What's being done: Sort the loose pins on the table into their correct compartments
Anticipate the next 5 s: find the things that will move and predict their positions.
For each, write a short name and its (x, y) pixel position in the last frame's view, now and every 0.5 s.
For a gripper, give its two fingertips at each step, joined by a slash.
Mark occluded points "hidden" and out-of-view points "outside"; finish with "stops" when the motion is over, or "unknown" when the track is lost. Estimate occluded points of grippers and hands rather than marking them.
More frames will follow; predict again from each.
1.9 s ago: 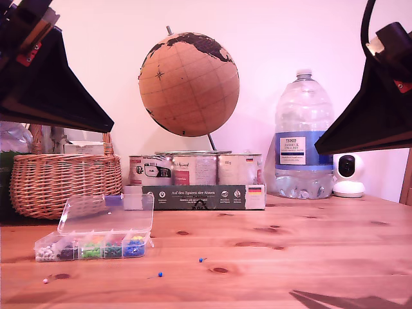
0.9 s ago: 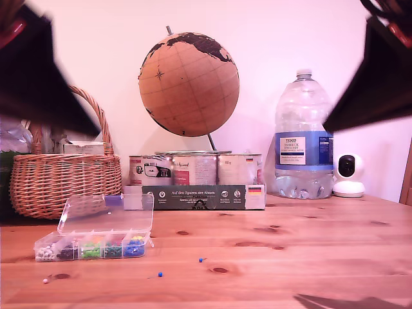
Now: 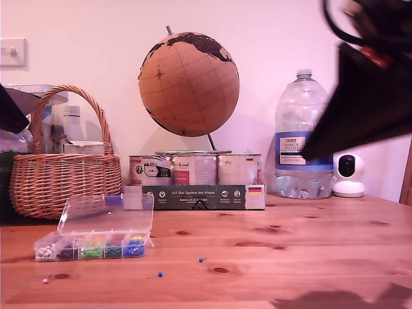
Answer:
left gripper: (23, 129)/(26, 127) (21, 132)/(23, 130) (8, 192)/(14, 191) (13, 221)/(26, 220) (34, 223)/(55, 223) (38, 256)/(61, 257) (37, 266)/(59, 268) (33, 274)/(54, 276) (34, 280)/(54, 282) (36, 281)/(54, 283) (37, 285)/(47, 285)
right gripper: (303, 154)/(306, 159) (290, 157)/(295, 161) (279, 167)/(284, 171) (272, 173)/(277, 178) stops

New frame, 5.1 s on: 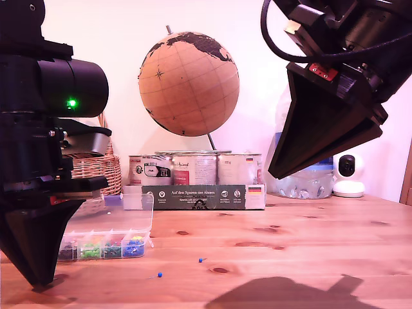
left gripper: (37, 286)/(45, 286) (42, 283)/(49, 283) (42, 283)/(48, 283) (55, 257)/(61, 257) (68, 231)/(75, 231) (75, 212)/(81, 212) (76, 201)/(81, 201) (76, 204)/(81, 204) (77, 217)/(82, 216) (77, 227)/(82, 227) (75, 228)/(83, 228)

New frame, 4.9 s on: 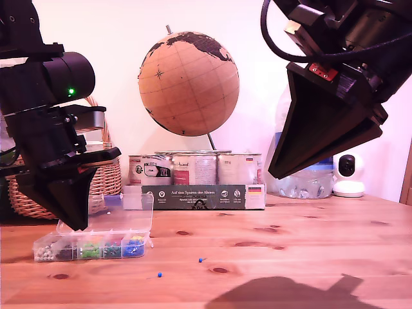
left gripper: (75, 229)/(84, 229) (74, 221)/(81, 221) (79, 163)/(84, 163) (87, 105)/(92, 104) (78, 119)/(82, 117) (70, 134)/(75, 131) (78, 158)/(83, 154) (85, 182)/(90, 178) (90, 199)/(95, 195) (89, 200)/(94, 197) (88, 201)/(93, 198)
right gripper: (271, 173)/(277, 177) (271, 173)/(277, 177) (271, 173)/(277, 177) (266, 173)/(271, 177) (250, 174)/(256, 178) (235, 176)/(240, 180) (224, 175)/(230, 179) (214, 174)/(219, 178) (210, 175)/(214, 178) (221, 178)/(225, 181) (227, 177)/(232, 180)

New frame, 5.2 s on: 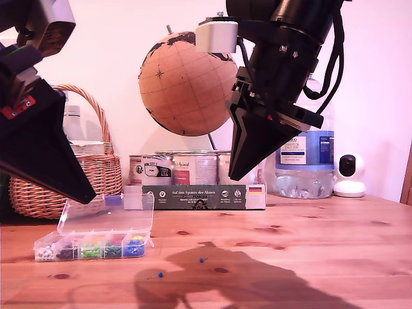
right gripper: (230, 176)/(235, 180) (218, 173)/(225, 182) (211, 196)/(218, 205) (204, 218)/(211, 228) (198, 235)/(205, 244) (195, 245)/(203, 255) (195, 254)/(203, 264) (196, 256)/(202, 263) (197, 257)/(201, 260) (201, 251)/(204, 254) (202, 233)/(207, 235)

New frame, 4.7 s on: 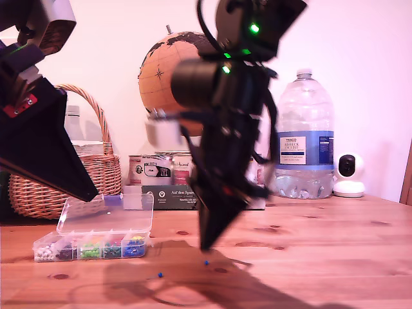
left gripper: (89, 200)/(95, 196) (90, 200)/(95, 196) (91, 200)/(96, 196) (92, 200)/(97, 196) (92, 200)/(97, 196) (91, 200)/(97, 197) (91, 201)/(96, 197) (91, 201)/(96, 198) (85, 205)/(90, 202) (60, 226)/(66, 222) (34, 247)/(41, 243)
right gripper: (203, 248)/(205, 250) (201, 223)/(208, 225) (202, 226)/(213, 226) (205, 259)/(218, 259) (199, 258)/(211, 257) (200, 260)/(212, 259) (201, 263)/(213, 261) (202, 264)/(212, 263) (200, 258)/(206, 258) (185, 231)/(190, 231) (170, 204)/(175, 204)

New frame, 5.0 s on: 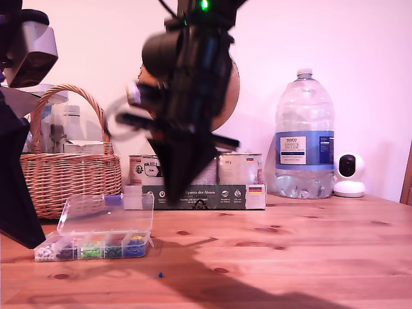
left gripper: (34, 247)/(41, 243) (33, 247)/(40, 243) (32, 248)/(39, 244) (29, 250)/(37, 246) (27, 252)/(34, 248) (26, 252)/(33, 248) (26, 252)/(33, 248) (26, 252)/(33, 248) (28, 248)/(35, 244) stops
right gripper: (170, 204)/(175, 204) (149, 212)/(154, 213) (128, 221)/(133, 222) (129, 222)/(134, 223) (130, 223)/(135, 225) (136, 226)/(141, 227) (145, 228)/(150, 229) (154, 230)/(159, 232) (167, 225)/(172, 225) (151, 136)/(156, 137) (191, 182)/(196, 183)

